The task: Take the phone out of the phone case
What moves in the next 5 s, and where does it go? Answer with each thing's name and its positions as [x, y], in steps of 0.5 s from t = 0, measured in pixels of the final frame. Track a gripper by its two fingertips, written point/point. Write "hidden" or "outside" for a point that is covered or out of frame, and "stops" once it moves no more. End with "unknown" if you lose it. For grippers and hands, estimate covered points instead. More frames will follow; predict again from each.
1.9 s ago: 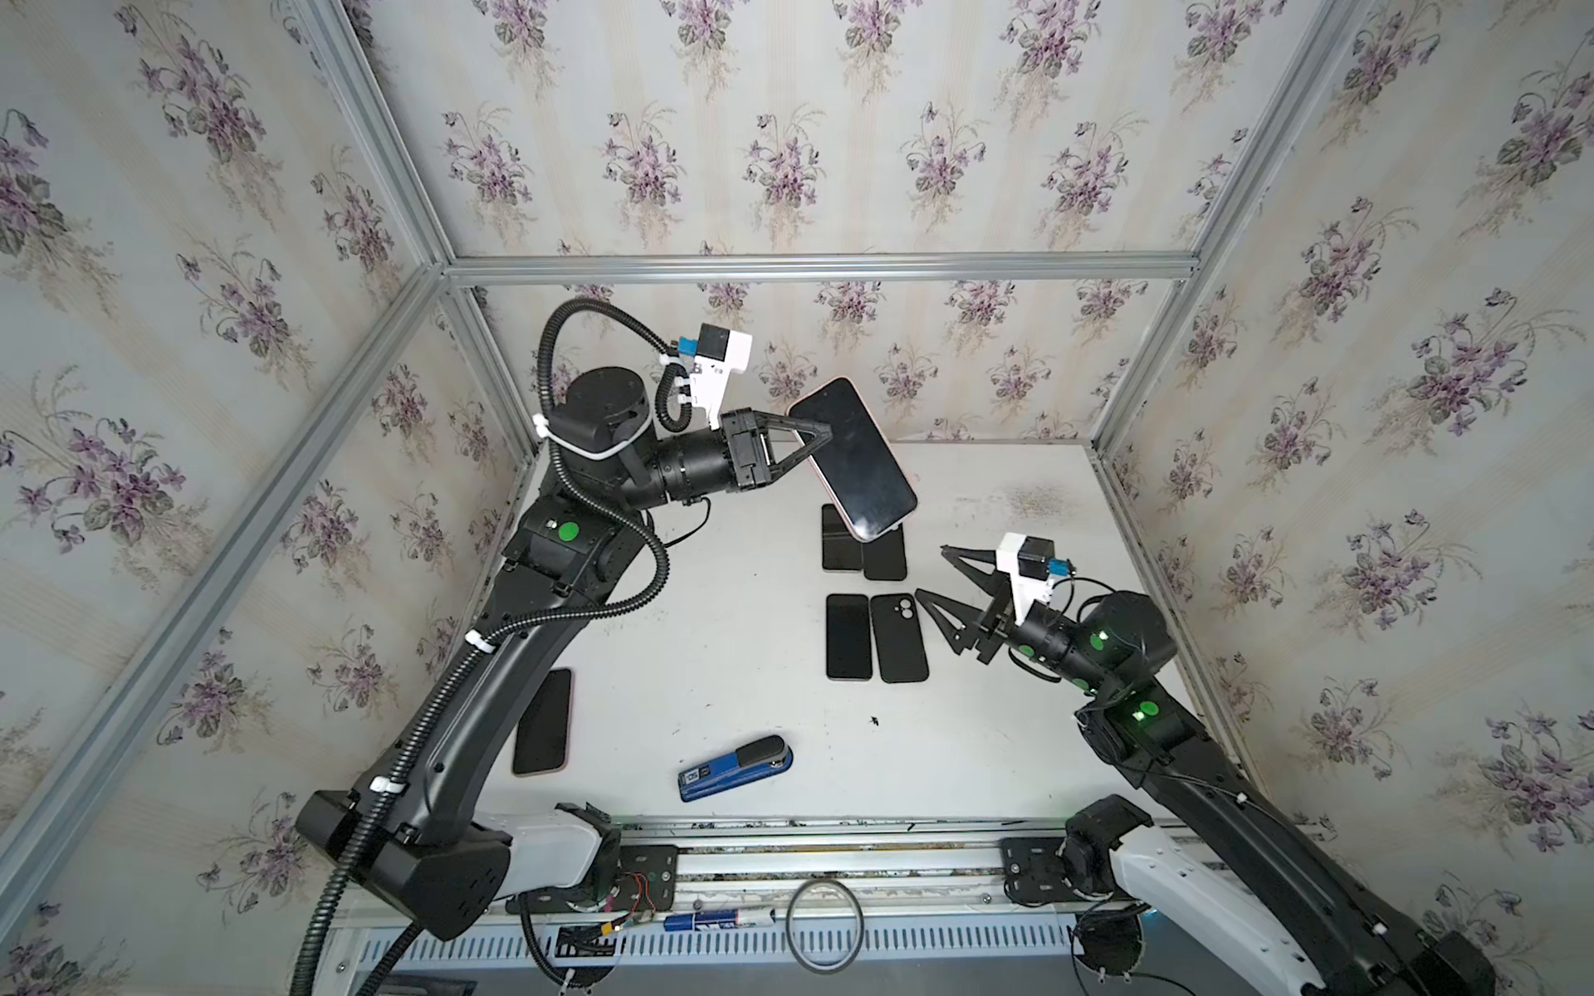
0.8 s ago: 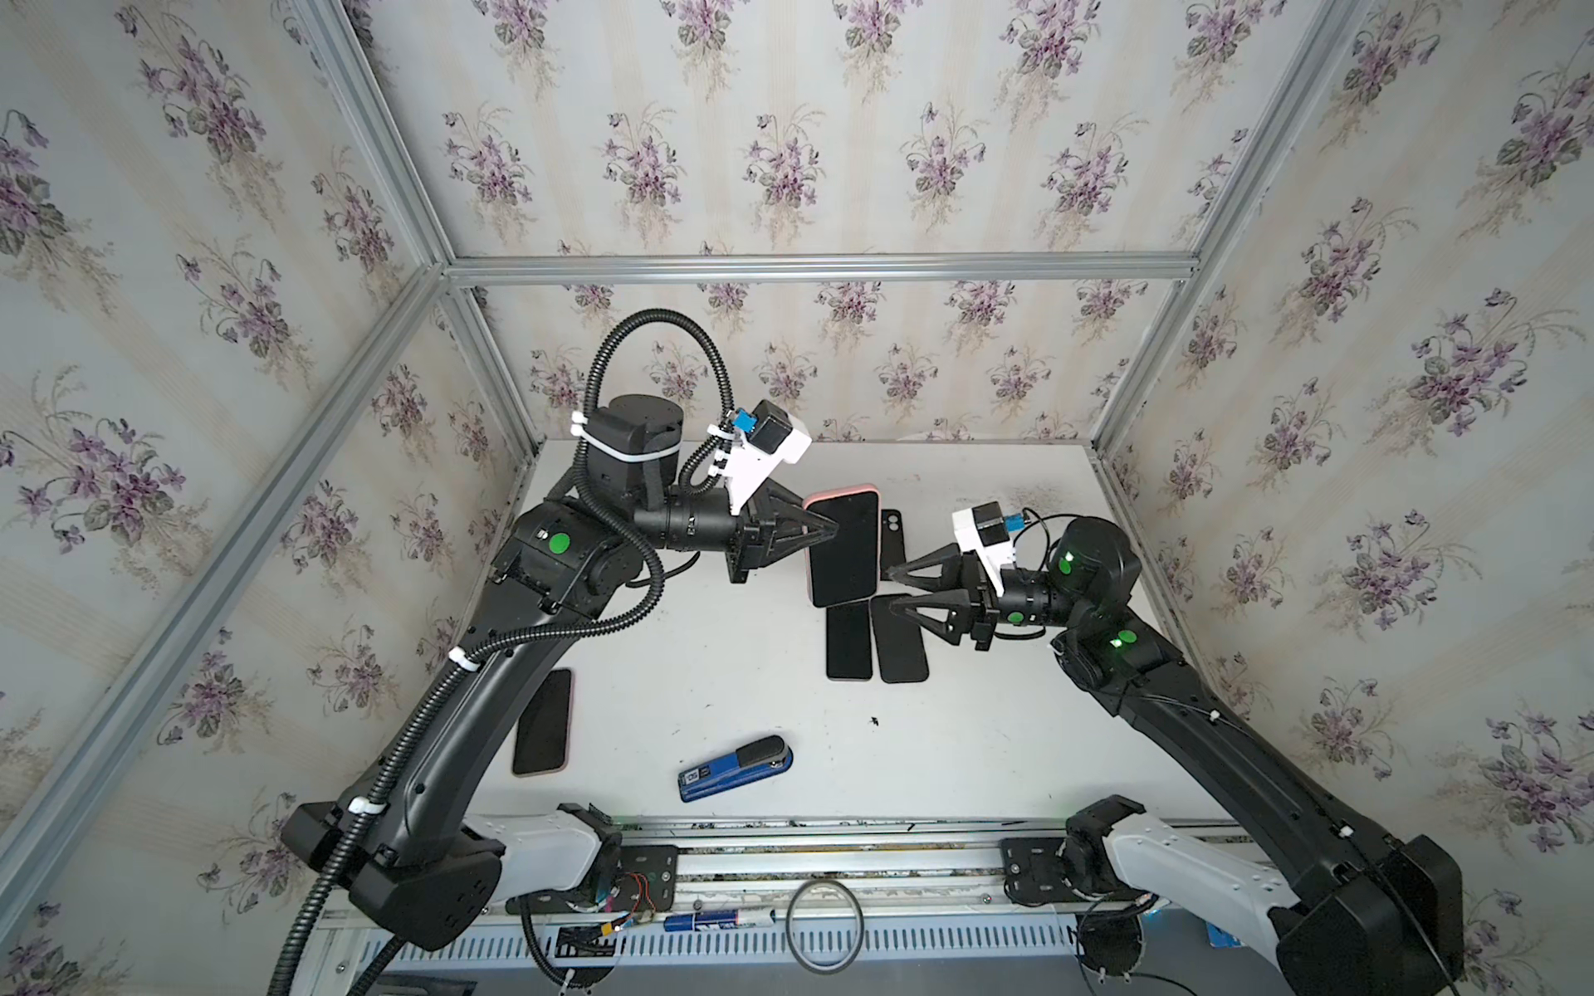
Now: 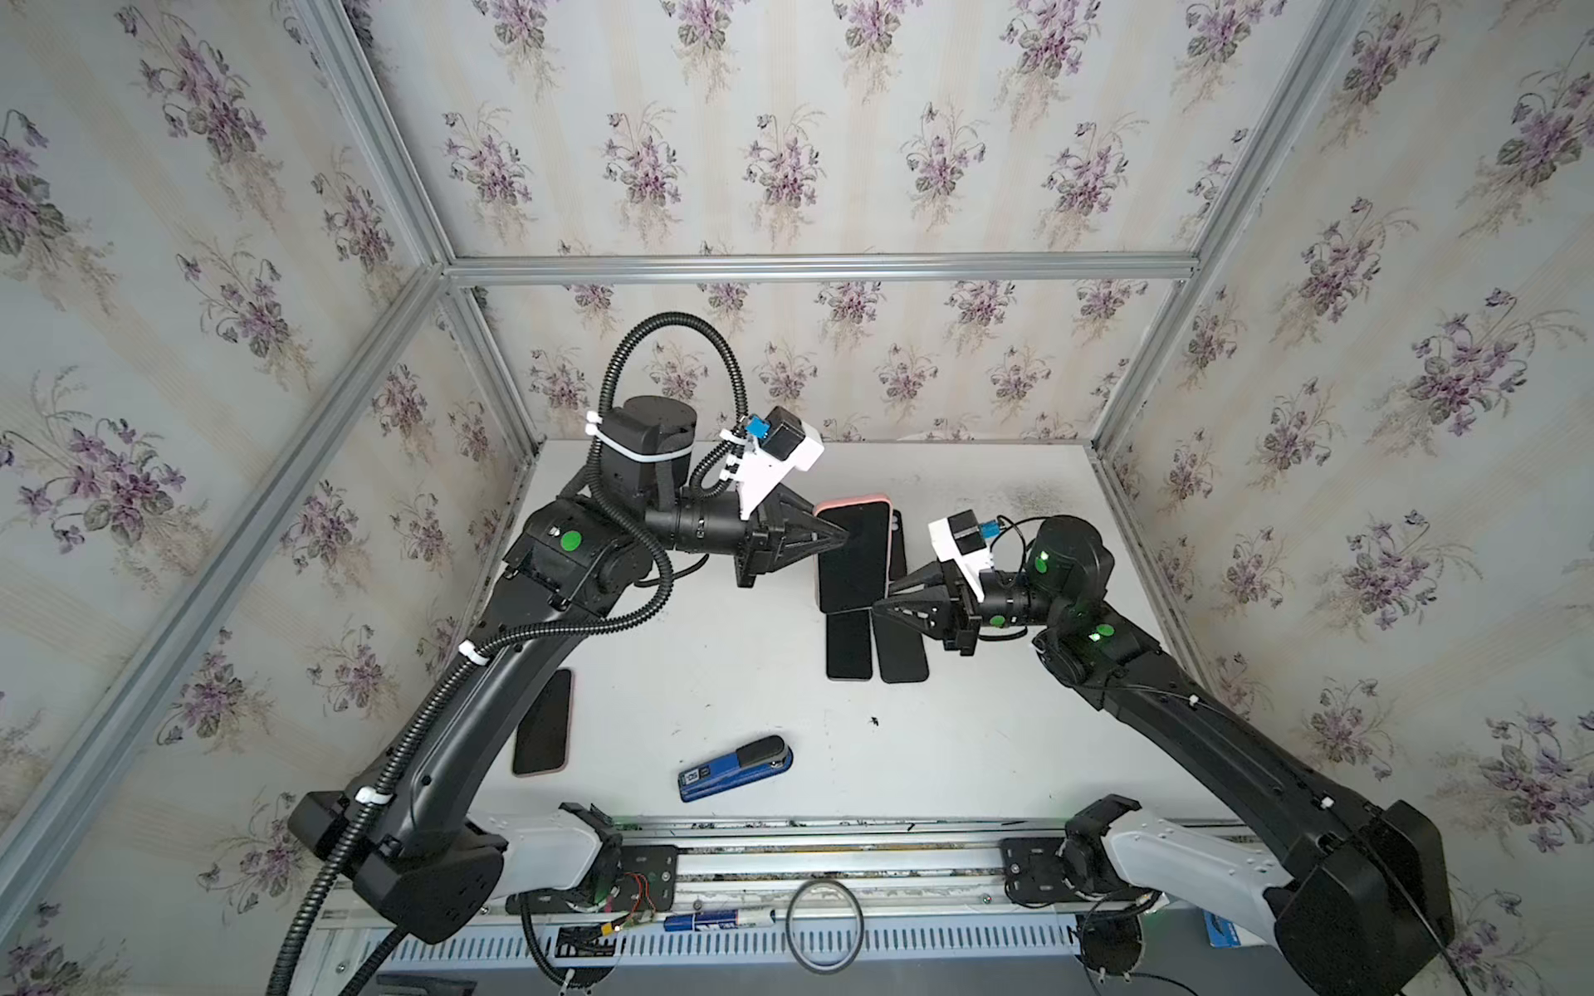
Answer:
black smartphone: [854, 555] [859, 560] [863, 562] [865, 557] [869, 537] [878, 506] [884, 488] [885, 488] [885, 489] [886, 490] [890, 502]
salmon pink phone case: [854, 555] [859, 560] [863, 562] [865, 557] [869, 537] [878, 506] [884, 488] [885, 488] [885, 489] [886, 490] [890, 502]
robot's left gripper: [843, 528]/[845, 535] [851, 533]/[853, 539] [859, 533]/[860, 539] [861, 527]/[862, 533] [861, 497]/[864, 501] [857, 461]/[859, 460] [859, 457]/[860, 455] [861, 457]/[862, 455] [861, 463]/[862, 462] [861, 469]/[863, 469] [871, 472]/[873, 473]
robot's right gripper: [874, 608]/[872, 598] [873, 616]/[872, 608] [866, 611]/[865, 602] [881, 606]/[889, 570] [914, 582]/[937, 545] [921, 569]/[930, 554] [920, 563]/[923, 551] [912, 558]/[914, 547] [913, 550]/[913, 545] stops

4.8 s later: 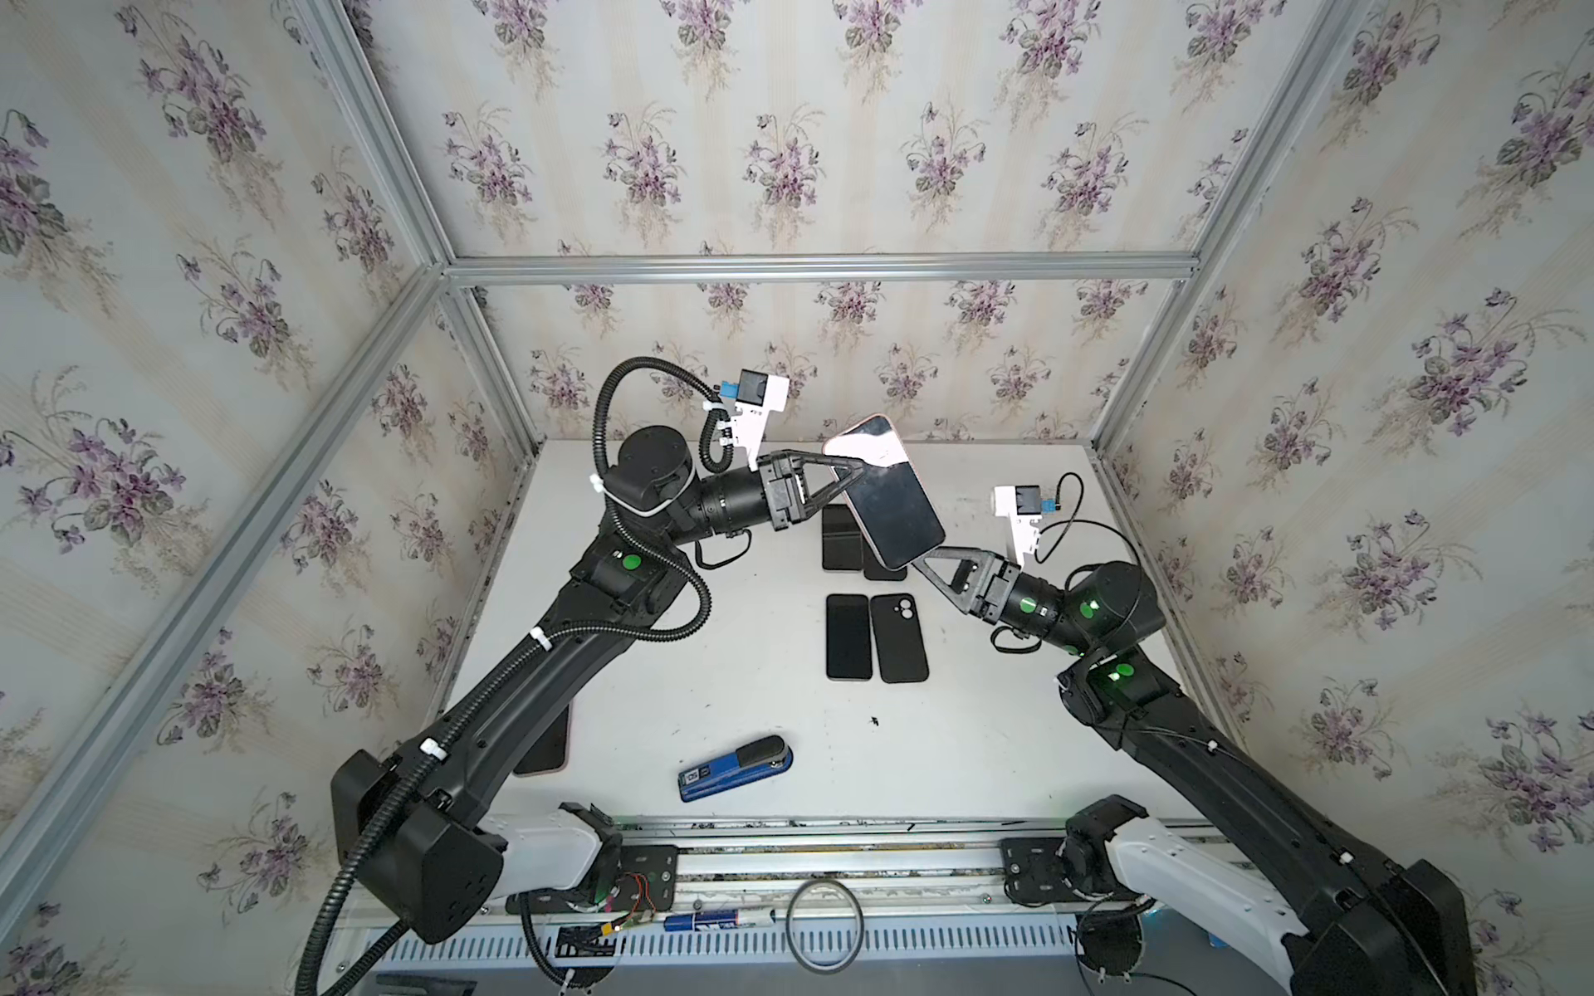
black smartphone: [887, 491] [894, 519] [897, 530] [897, 529] [900, 522] [902, 520] [902, 520] [903, 523] [902, 538] [893, 571] [884, 604]
salmon pink phone case: [887, 491] [894, 519] [897, 530] [897, 529] [900, 522] [902, 520] [902, 520] [903, 523] [902, 538] [893, 571] [884, 604]
robot's left gripper: [863, 470]/[865, 471] [879, 505]/[881, 506] [879, 502]/[881, 501] [880, 492]/[882, 491] [881, 490]/[883, 489] [883, 487]/[884, 486] [882, 489]/[883, 488] [883, 489]/[884, 488] [883, 503]/[885, 502] [876, 524]/[878, 522] [855, 569]/[880, 552]
robot's right gripper: [913, 551]/[910, 549] [917, 520]/[908, 520] [946, 559]/[933, 548] [936, 582]/[926, 574] [934, 585]/[922, 577] [934, 590]/[921, 581] [928, 594]/[916, 585] [924, 600]/[911, 591] [918, 583]/[907, 577] [902, 595]/[902, 595] [893, 632]/[894, 635]

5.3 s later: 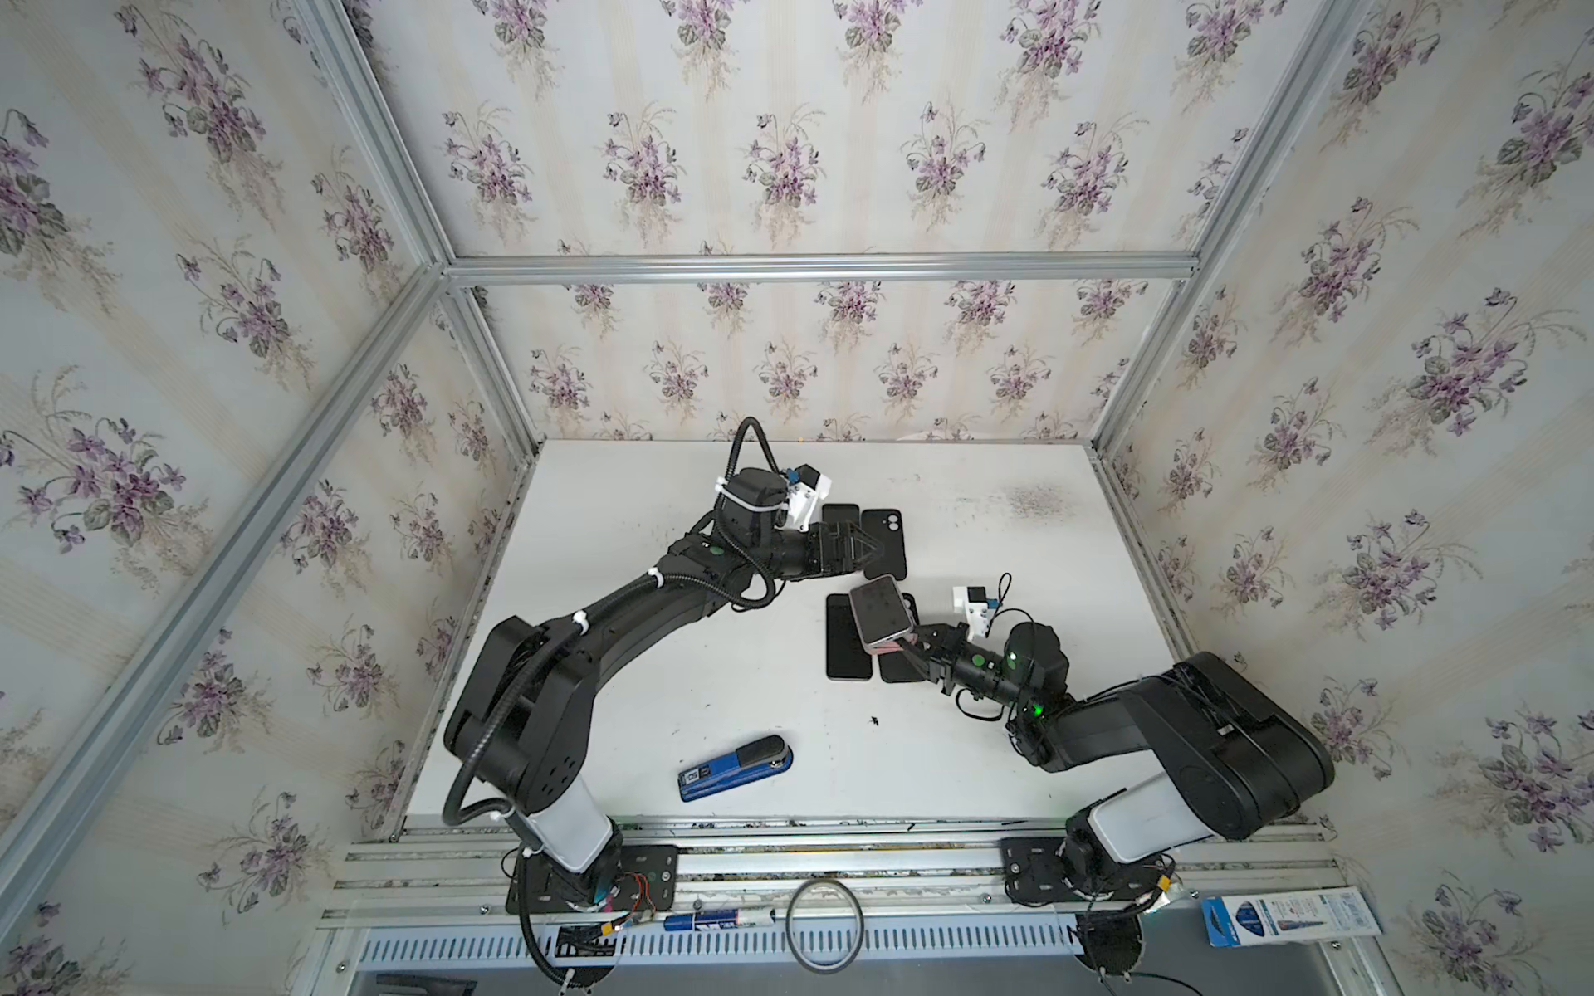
black smartphone: [882, 615] [884, 615] [889, 618] [887, 613] [864, 590] [827, 550] [800, 553] [783, 555] hidden [735, 548] [735, 548]
salmon pink phone case: [882, 615] [884, 615] [889, 618] [887, 613] [864, 590] [827, 550] [804, 553] [790, 555] stops
robot's left gripper: [841, 559]/[883, 552] [853, 610]/[901, 649] [864, 592]/[908, 635] [877, 603]/[889, 617] [826, 575]/[830, 580] [733, 550]/[736, 554] [735, 564]/[737, 568] [743, 563]/[749, 574] [722, 534]/[753, 580] [644, 493]/[708, 507] [551, 640]/[615, 603]
robot's right gripper: [889, 633]/[890, 636] [898, 621]/[898, 624] [902, 625]/[903, 628] [898, 627]/[899, 629] [882, 610]/[883, 613] [836, 568]/[838, 571] [814, 563]/[816, 567] [792, 565]/[797, 574] [792, 554]/[813, 589] [789, 554]/[817, 590] [813, 552]/[855, 561]

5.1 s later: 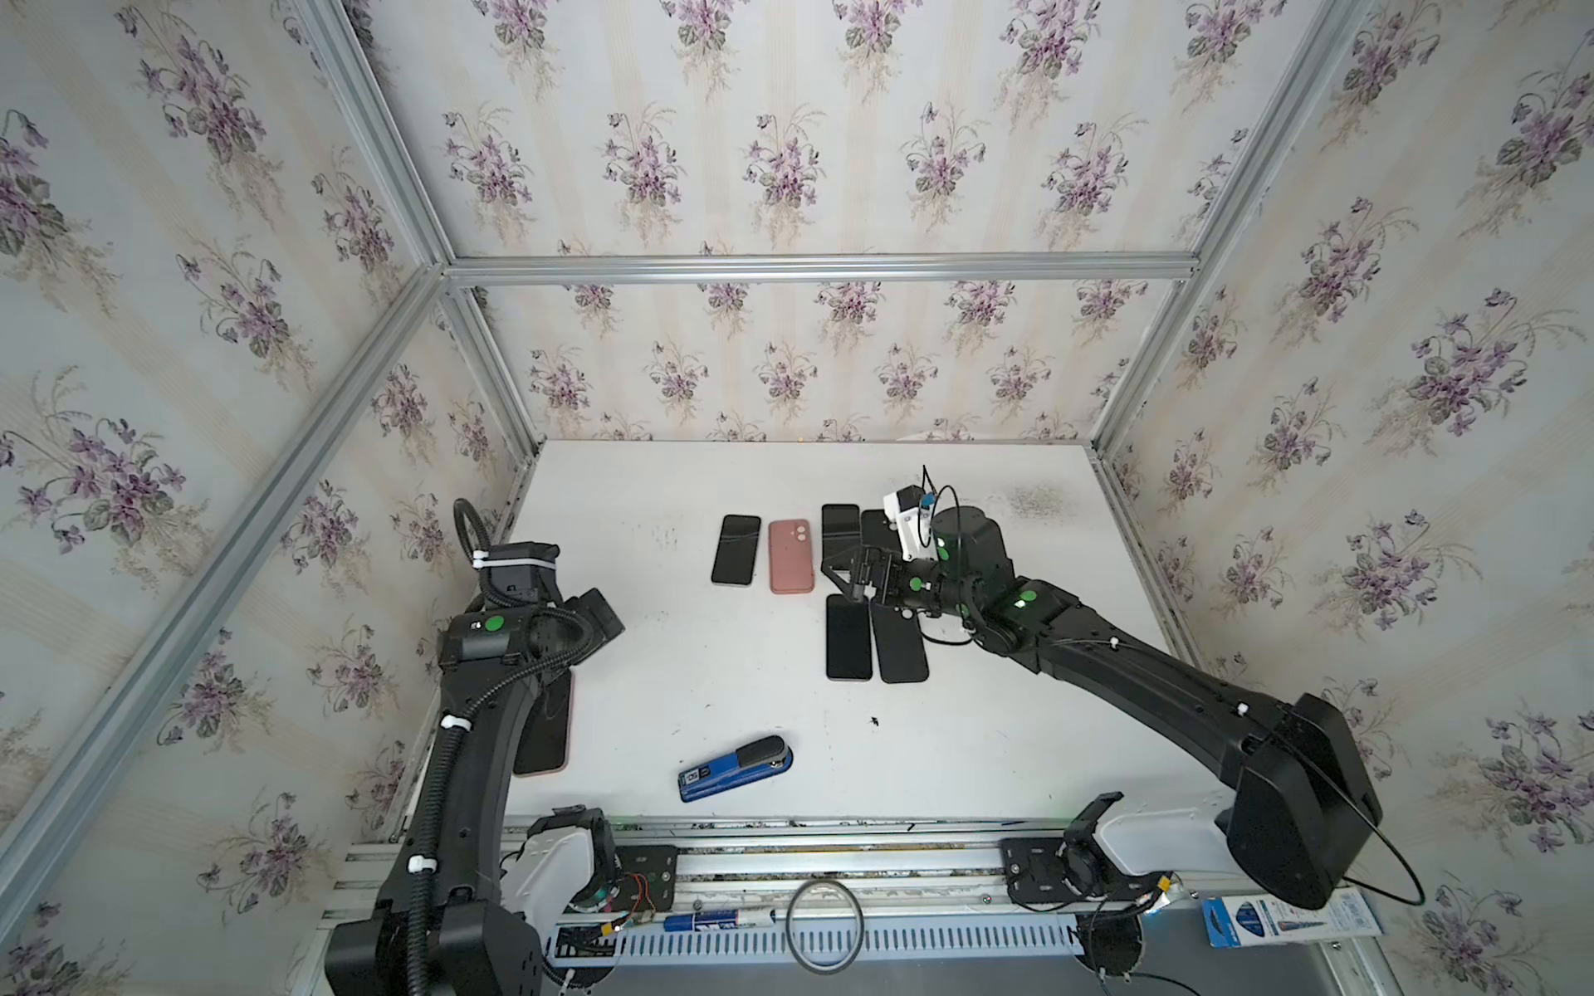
black phone in light pink case: [543, 720] [543, 720] [543, 720] [543, 720] [543, 720] [545, 716] [552, 704] [558, 687] stops
robot's left gripper: [546, 670]/[606, 625] [539, 781]/[571, 711] [546, 775]/[570, 706] [554, 749]/[579, 683] [518, 775]/[542, 703] [527, 788]/[548, 718] [554, 744]/[584, 680] [531, 701]/[580, 645] [510, 674]/[572, 633] [520, 677]/[587, 654] [522, 693]/[588, 674]
robot's right gripper: [823, 566]/[866, 571] [841, 606]/[884, 608] [850, 617]/[892, 619] [853, 622]/[895, 623] [856, 627]/[898, 629] [862, 630]/[903, 632] [857, 632]/[898, 636] [860, 634]/[899, 637] [844, 627]/[877, 631] [824, 606]/[846, 615] [823, 594]/[842, 604]

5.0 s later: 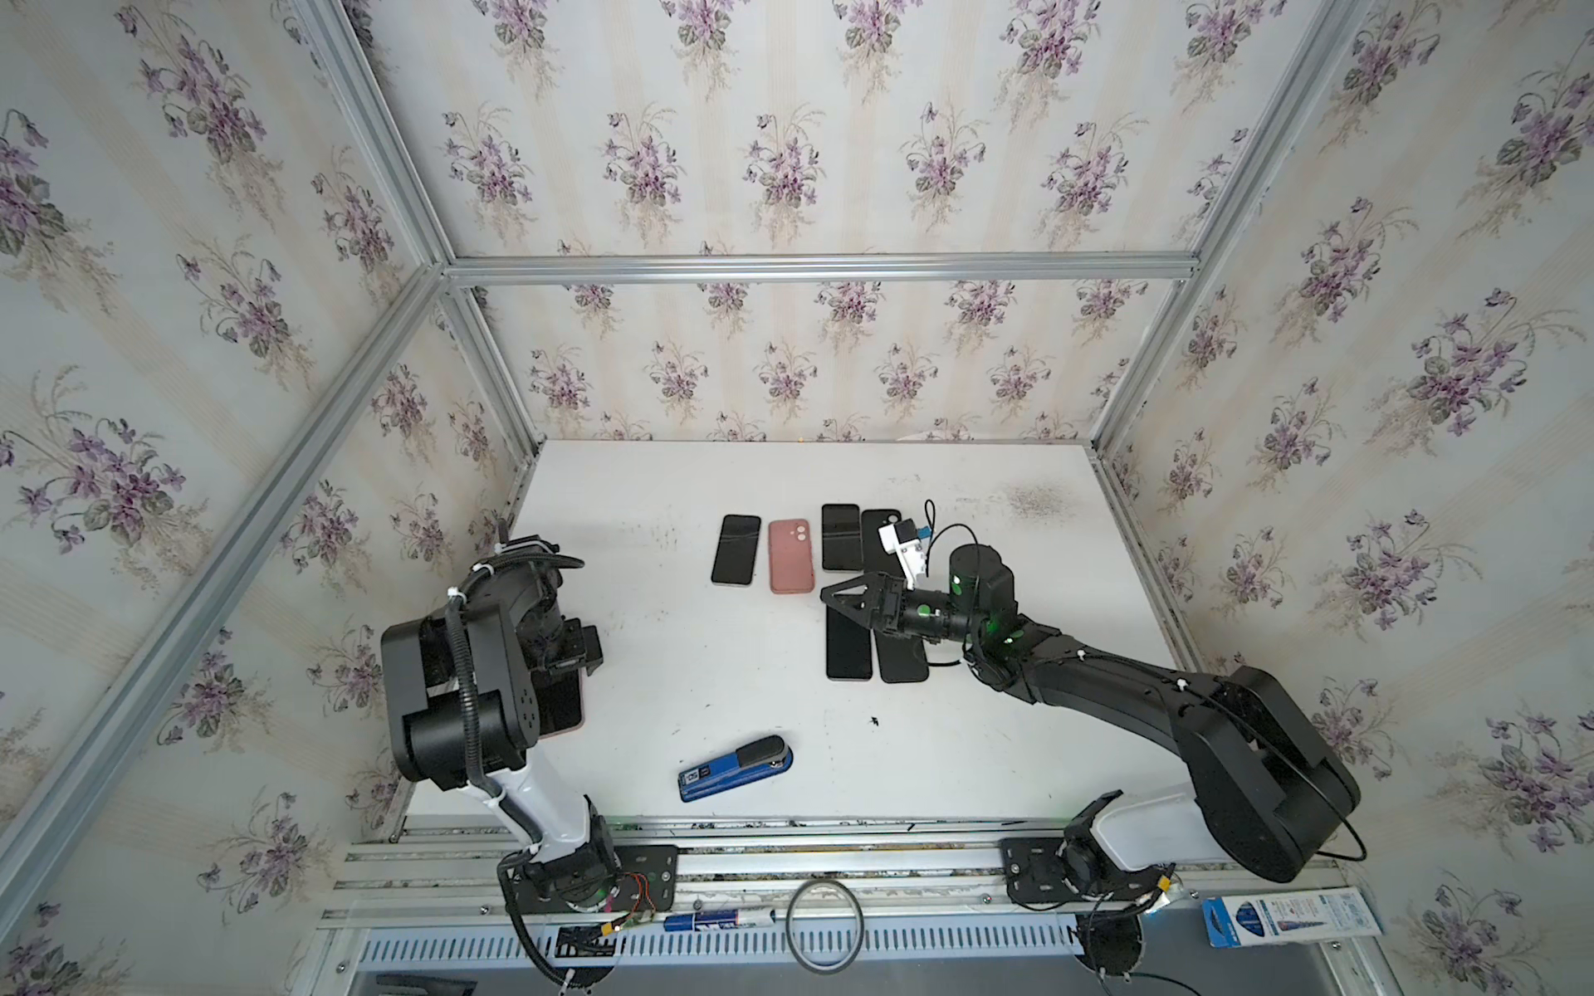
black phone in light pink case: [555, 685] [558, 685] [579, 656] [625, 614] [689, 578] [705, 579] [787, 551] [877, 549] [882, 579] [864, 600] [832, 488]
robot's left gripper: [522, 693]/[588, 674] [539, 695]/[584, 677] [556, 673]/[600, 650] [612, 616]/[651, 596] [677, 584]/[718, 569] [687, 584]/[730, 573] [687, 550]/[745, 544] [784, 486]/[825, 532] [843, 538]/[850, 601] [856, 572]/[857, 578] [809, 465]/[813, 468]
robot's right gripper: [823, 594]/[842, 604] [824, 591]/[842, 601] [820, 603]/[840, 610] [742, 629]/[765, 620] [706, 647]/[729, 633] [709, 629]/[723, 623] [759, 610]/[764, 608] [899, 601]/[901, 595] [879, 629]/[878, 621] [872, 641]/[872, 633] [887, 586]/[913, 555]

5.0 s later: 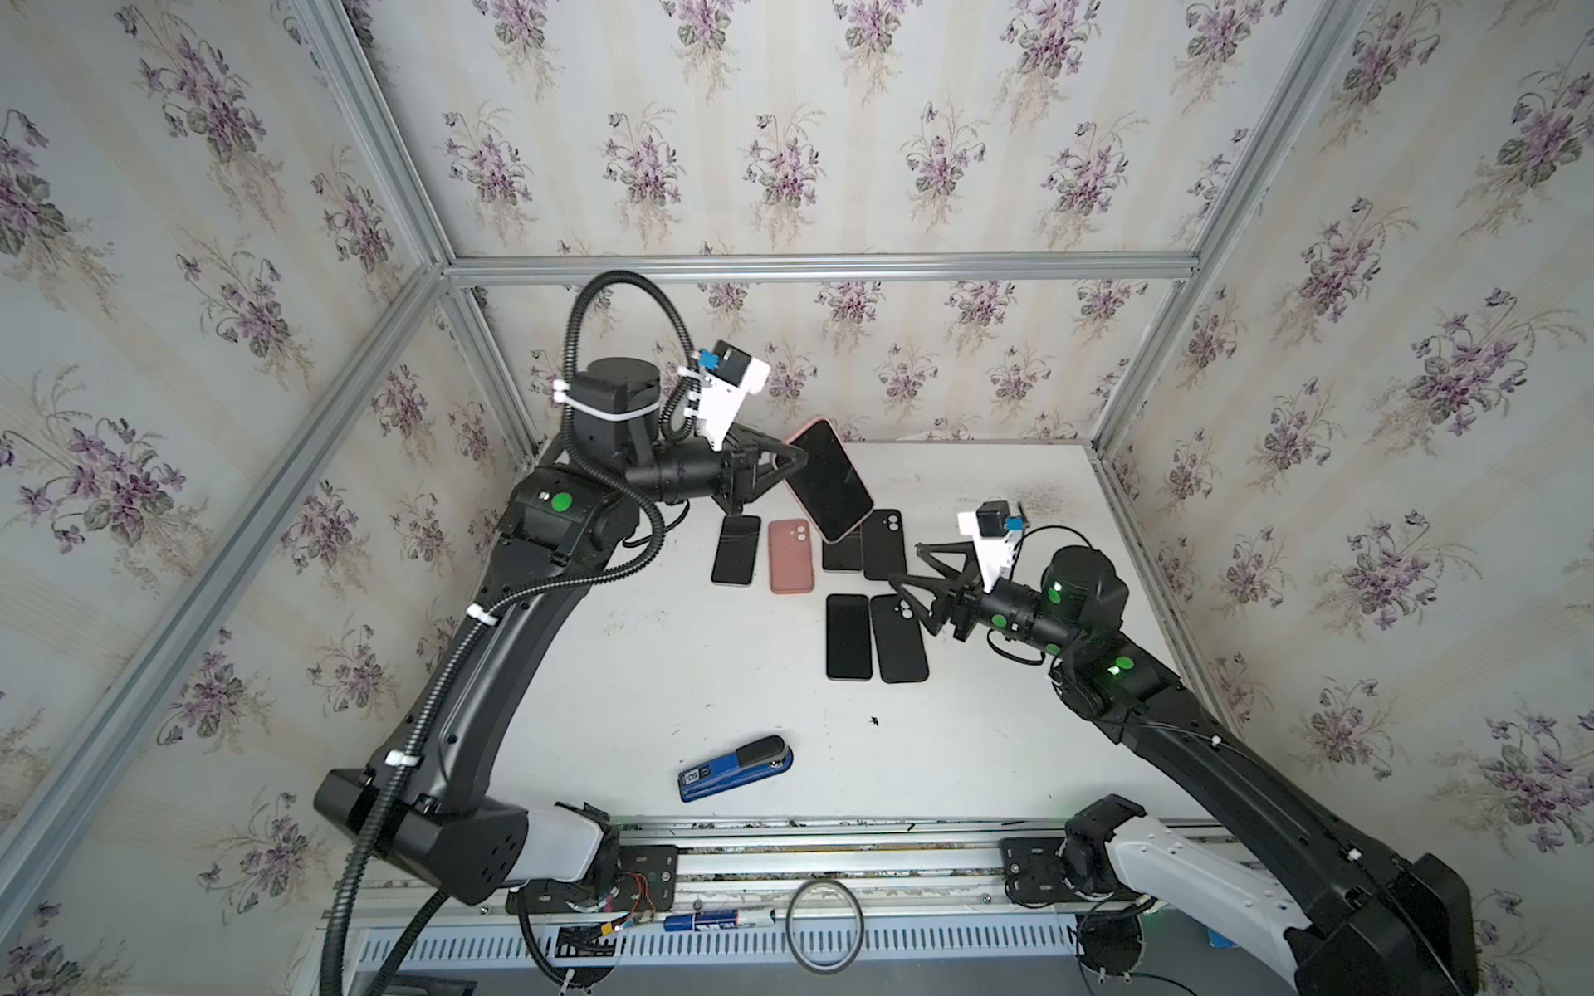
black phone in light pink case: [829, 481] [830, 432] [828, 431] [831, 441] [839, 445] [832, 447] [830, 501] [831, 545] [839, 560] stops
robot's left gripper: [802, 453]/[806, 456] [785, 421]/[786, 418] [778, 421]/[779, 417] [781, 436]/[782, 433] [786, 430]/[786, 426] [790, 413]/[790, 409] [792, 450]/[796, 452] [812, 518]/[814, 524] [820, 532]/[822, 538] [829, 536]/[830, 542] [841, 543]/[842, 549]
robot's right gripper: [891, 578]/[917, 550] [883, 531]/[892, 526] [878, 520]/[874, 510] [865, 493]/[860, 488] [863, 497]/[861, 495] [875, 538]/[878, 523] [916, 536]/[928, 498] [887, 607]/[885, 572] [884, 614]/[881, 587] [881, 608]/[880, 594] [882, 613]/[881, 605]

